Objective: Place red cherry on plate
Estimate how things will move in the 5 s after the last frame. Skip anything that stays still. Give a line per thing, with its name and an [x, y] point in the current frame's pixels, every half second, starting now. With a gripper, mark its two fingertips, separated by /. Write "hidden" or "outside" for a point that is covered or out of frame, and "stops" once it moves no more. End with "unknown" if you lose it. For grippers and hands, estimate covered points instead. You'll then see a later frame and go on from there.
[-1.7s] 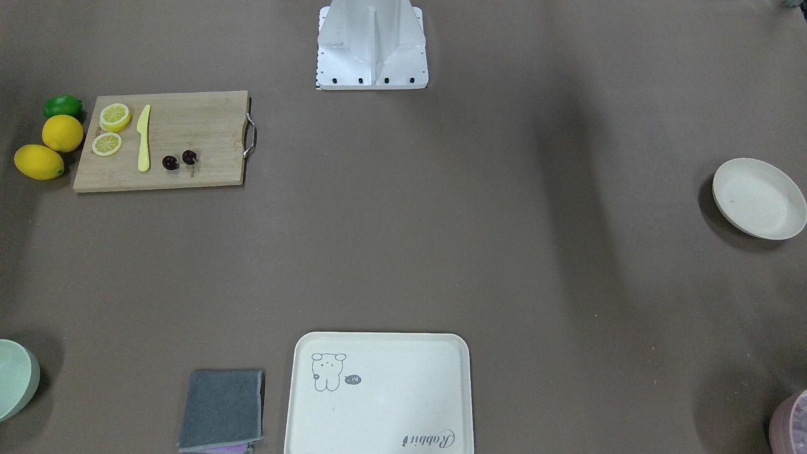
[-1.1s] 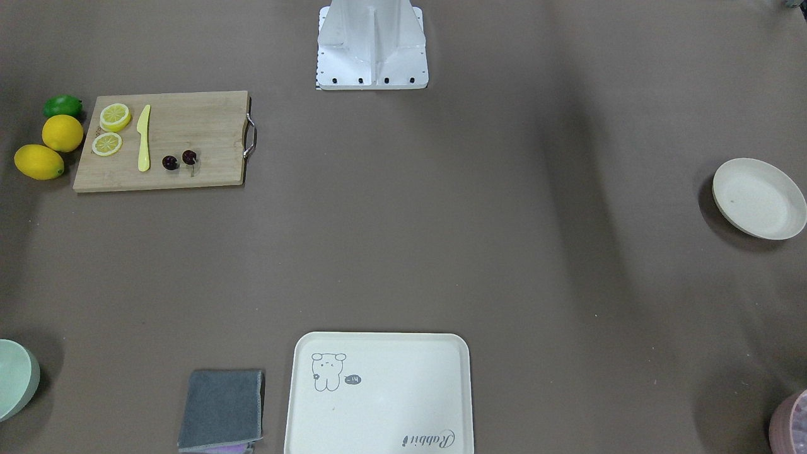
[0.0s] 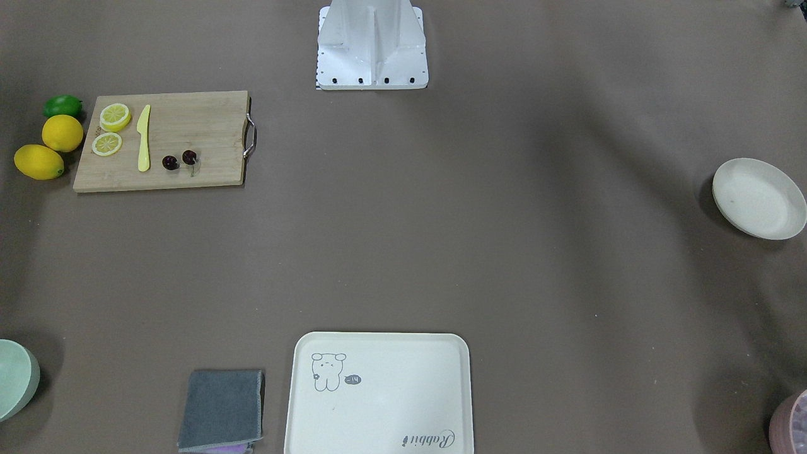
round cream plate: [760, 198] [760, 198] [760, 198] [760, 198] [760, 198] [760, 198] [758, 199] [756, 199] [686, 209] [609, 220] [531, 229]
robot's left gripper: outside outside outside/[791, 177] outside/[777, 181] [801, 186]/[766, 181] [792, 186]/[769, 183] [782, 187]/[778, 186] [793, 197]/[791, 197] [796, 215]/[794, 215] [749, 224]/[748, 224] [569, 218]/[568, 219]

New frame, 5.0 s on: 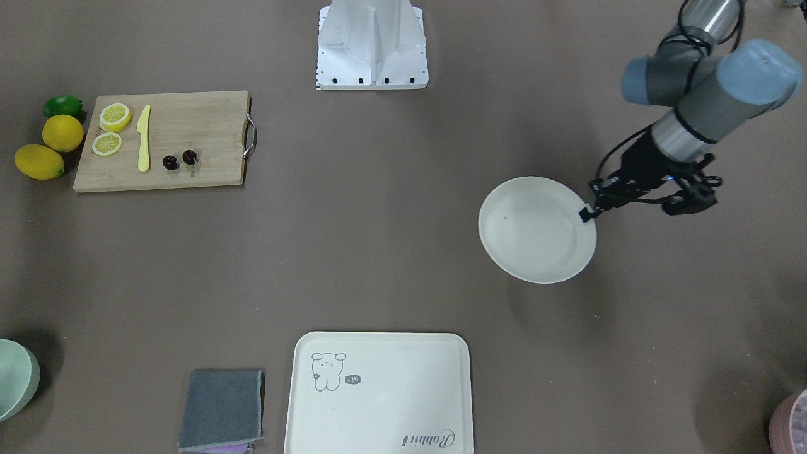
round cream plate: [537, 230] [443, 217] [375, 205] [369, 197] [371, 197] stops
pair of dark red cherries: [180, 161] [180, 161] [180, 161] [180, 161] [180, 161] [180, 161] [180, 161] [180, 161] [181, 161] [188, 162] [222, 165]
robot's left gripper: [581, 219]/[579, 219] [453, 208]/[452, 208] [414, 190]/[413, 190] [411, 183]/[409, 183] [420, 180]/[414, 181] [446, 183]/[412, 186] [456, 192]/[418, 194] [464, 198]/[426, 201] [470, 201]/[432, 206] stops
robot's right gripper: outside outside [6, 187]/outside [81, 186]/[32, 204] [150, 165]/[105, 184] [182, 155]/[140, 177] [178, 151]/[138, 177] [189, 146]/[155, 172] [185, 146]/[154, 171] [184, 158]/[170, 169] [181, 161]/[171, 169]

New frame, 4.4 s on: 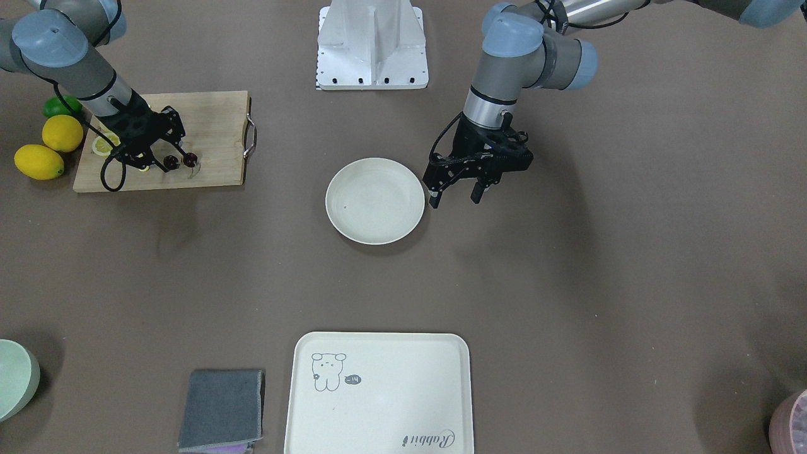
pair of dark red cherries: [182, 161] [215, 164] [249, 167] [282, 170] [335, 175] [382, 180] [382, 186] [382, 193] stops
robot's left gripper: [471, 202]/[433, 206] [470, 201]/[432, 205] [485, 210]/[445, 213] [567, 229]/[521, 227] [649, 236]/[601, 236] [679, 235]/[633, 236] [684, 236]/[639, 237] [686, 236]/[640, 237] [703, 228]/[657, 227] outside/[782, 192] outside
robot's right gripper: [185, 154]/[166, 171] [181, 161]/[171, 169] [200, 164]/[190, 172] [274, 167]/[263, 174] [363, 166]/[351, 172] [380, 177]/[368, 183] [378, 188]/[367, 194] [386, 185]/[365, 193] [375, 176]/[328, 191] [259, 173]/[201, 190] [35, 195]/outside

